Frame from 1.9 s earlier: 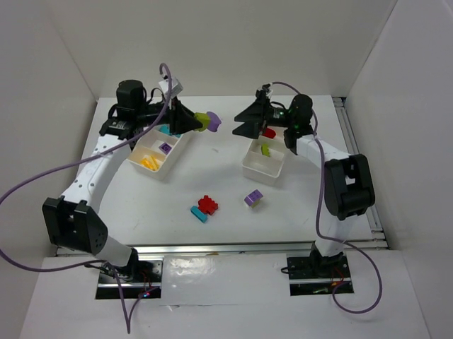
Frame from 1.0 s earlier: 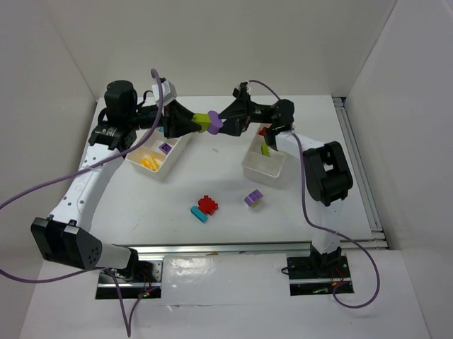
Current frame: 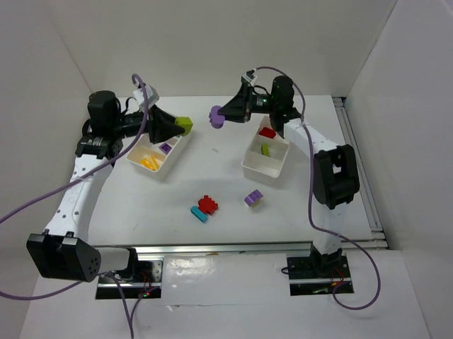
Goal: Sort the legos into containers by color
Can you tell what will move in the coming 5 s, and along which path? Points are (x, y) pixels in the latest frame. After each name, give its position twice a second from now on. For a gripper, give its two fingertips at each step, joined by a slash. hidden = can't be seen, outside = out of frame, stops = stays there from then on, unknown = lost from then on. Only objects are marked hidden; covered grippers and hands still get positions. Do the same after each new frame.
purple flower-shaped lego: (217, 117) (182, 129) (169, 134) (159, 144) (156, 147) stops
lime green lego brick: (180, 126) (147, 122) (131, 119) (130, 118) (158, 120) (207, 125) (222, 122) (224, 123) (222, 122) (220, 119) (233, 130)
lime green curved lego: (187, 126) (152, 121) (135, 118) (135, 118) (163, 120) (213, 126) (229, 123) (230, 125) (237, 126) (257, 130) (276, 141)
robot's left gripper: (180, 121)/(183, 127) (142, 119)/(149, 117) (123, 118)/(130, 114) (123, 120)/(130, 115) (142, 115)/(150, 112) (213, 126)/(217, 125) (224, 125)/(225, 123) (227, 124)/(227, 123) (228, 124)/(228, 123) (221, 117)/(223, 115) (231, 132)/(236, 131)
robot's right gripper: (217, 113)/(218, 117) (177, 123)/(183, 123) (167, 130)/(173, 129) (150, 136)/(162, 132) (198, 107)/(211, 105) (251, 121)/(263, 123) (238, 124)/(245, 124) (228, 129)/(231, 128) (229, 128)/(230, 127) (254, 129)/(260, 131) (272, 139)/(280, 141)

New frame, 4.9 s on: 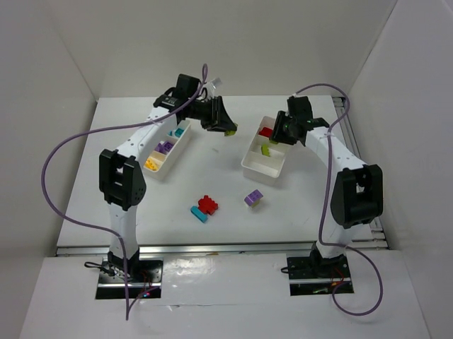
lime green lego brick: (230, 129) (243, 131) (262, 137) (271, 150) (273, 152) hidden hidden hidden (273, 152) stops
lime green curved lego: (275, 138) (280, 153) (280, 153) (280, 153) (280, 153) hidden (280, 153) stops
teal oblong lego: (199, 214) (199, 214) (199, 214) (199, 214) (199, 214) (199, 214) (199, 214) (198, 213) (198, 212) (198, 209) (200, 205)
robot's left gripper: (230, 130)/(235, 129) (243, 133)/(249, 132) (262, 139)/(267, 138) (268, 142)/(280, 137) (260, 133)/(274, 130) (187, 141)/(209, 138) (168, 149)/(190, 145) (156, 170)/(178, 164) (151, 167)/(174, 161) (152, 166)/(173, 159) (158, 168)/(179, 161)
robot's right gripper: (271, 138)/(279, 140) (269, 140)/(286, 144) (299, 129)/(316, 137) (308, 131)/(325, 140) (303, 133)/(320, 140) (240, 159)/(258, 156) (219, 187)/(238, 179) (209, 215)/(225, 202) (208, 209)/(221, 197) (208, 208)/(217, 199) (211, 205)/(219, 198)

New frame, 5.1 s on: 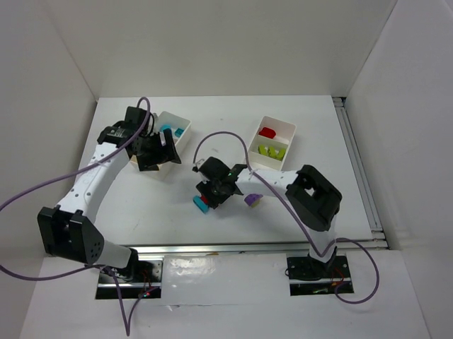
teal oblong lego: (200, 204) (210, 172) (213, 164) (214, 160) (211, 159) (204, 160) (191, 158) (187, 152) (196, 145) (203, 142) (205, 142)
small red square lego: (205, 200) (216, 168) (218, 161) (219, 157) (216, 157) (209, 158) (196, 156) (193, 150) (202, 144) (209, 141) (211, 141)
red rectangular lego: (208, 197) (220, 165) (221, 159) (222, 155) (224, 153) (224, 154) (217, 170) (217, 182) (217, 186) stops
robot's left gripper: (159, 168)/(179, 161) (184, 169)/(199, 162) (205, 172)/(217, 167) (209, 168)/(219, 164) (215, 164)/(219, 162) (203, 167)/(207, 165) (185, 162)/(189, 159) (186, 160)/(189, 158) (198, 147)/(199, 146) (207, 148)/(207, 147) (208, 148)/(209, 147)
robot's right gripper: (212, 204)/(220, 197) (222, 175)/(232, 169) (223, 168)/(234, 164) (224, 164)/(235, 160) (224, 164)/(234, 161) (225, 164)/(235, 160) (216, 186)/(226, 182) (210, 168)/(223, 163) (215, 137)/(225, 136) (209, 139)/(214, 138) (208, 140)/(211, 140)

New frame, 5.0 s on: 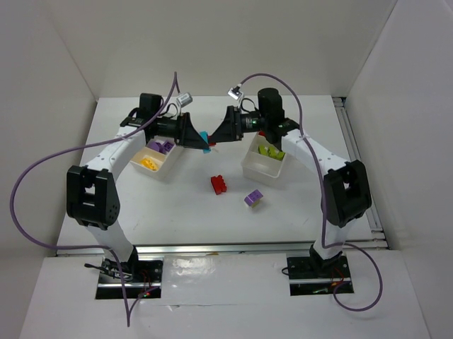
teal oblong lego: (205, 142) (205, 141) (186, 130) (168, 128) (172, 127) (173, 126) hidden (173, 126) stops
small red square lego: (211, 141) (215, 141) (232, 141) (245, 139) (269, 123) (276, 128) (282, 138) hidden (283, 139) stops
robot's left gripper: (208, 148)/(209, 147) (207, 147)/(208, 146) (187, 135)/(190, 132) (168, 128)/(173, 124) (164, 129)/(179, 119) (191, 120)/(210, 115) (204, 153)/(224, 152) (161, 136)/(182, 130) (158, 145)/(178, 139) (162, 147)/(181, 140) (173, 152)/(191, 145)
robot's right gripper: (208, 140)/(211, 140) (213, 141)/(215, 141) (230, 141)/(235, 142) (243, 140)/(249, 141) (268, 120)/(276, 122) (274, 127)/(281, 129) (273, 121)/(287, 126) (210, 154)/(228, 147) (209, 183)/(225, 176) (213, 188)/(226, 182) (217, 184)/(226, 180)

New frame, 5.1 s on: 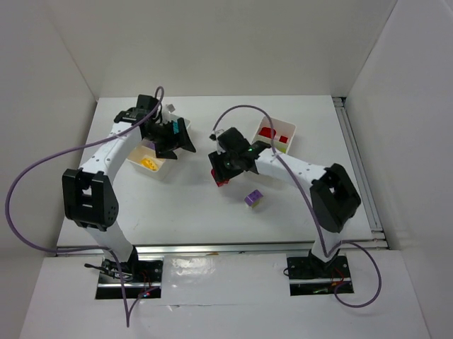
red rectangular lego: (217, 178) (215, 162) (215, 163) (215, 163) (215, 163) (213, 160) (210, 152) (210, 152) (209, 151) (212, 148) (221, 141)
red rounded lego: (224, 176) hidden hidden hidden hidden hidden (216, 150) (216, 150) (222, 147) (243, 138) (275, 131)
robot's left gripper: (178, 157)/(195, 150) (202, 168)/(213, 161) (210, 162)/(216, 157) (212, 160)/(215, 158) (213, 161)/(217, 158) (208, 156)/(211, 154) (207, 149)/(208, 148) (208, 149)/(208, 147) (208, 149)/(208, 147) (206, 146)/(206, 145) (218, 139)/(222, 137)
robot's right gripper: (217, 179)/(226, 175) (215, 166)/(224, 161) (214, 166)/(223, 162) (214, 166)/(223, 162) (214, 165)/(224, 162) (217, 155)/(231, 151) (217, 145)/(226, 143) (214, 152)/(219, 151) (213, 152)/(215, 153) (239, 135)/(244, 136) (272, 127)/(279, 129)

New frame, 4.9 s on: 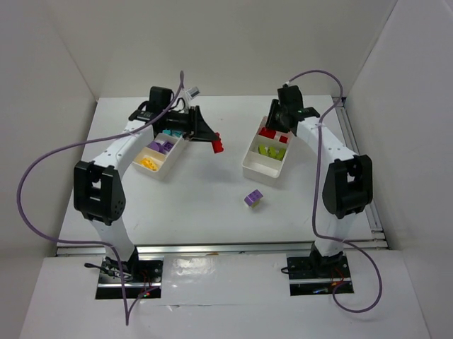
red rectangular lego: (217, 143) (230, 138) (246, 131) (272, 123) (286, 121) (283, 130) hidden (282, 135) stops
red rounded lego: (271, 130) (284, 135) (281, 140) (281, 140) (281, 140) (281, 139) hidden (280, 139) stops
robot's left gripper: (214, 140)/(217, 139) (227, 136)/(231, 134) (243, 129)/(247, 128) (268, 121)/(272, 119) (281, 118)/(286, 116) (275, 123)/(288, 117) (248, 99)/(264, 95) (192, 119)/(210, 114) (201, 134)/(220, 135) (239, 186)/(256, 201) (244, 192)/(259, 206)
robot's right gripper: (267, 126)/(275, 128) (279, 128)/(292, 131) (281, 129)/(291, 132) (298, 128)/(312, 134) (307, 132)/(321, 139) (307, 133)/(320, 139) (273, 148)/(291, 151) (243, 190)/(264, 190) (251, 186)/(273, 190) (291, 171)/(311, 184) (306, 172)/(325, 187)

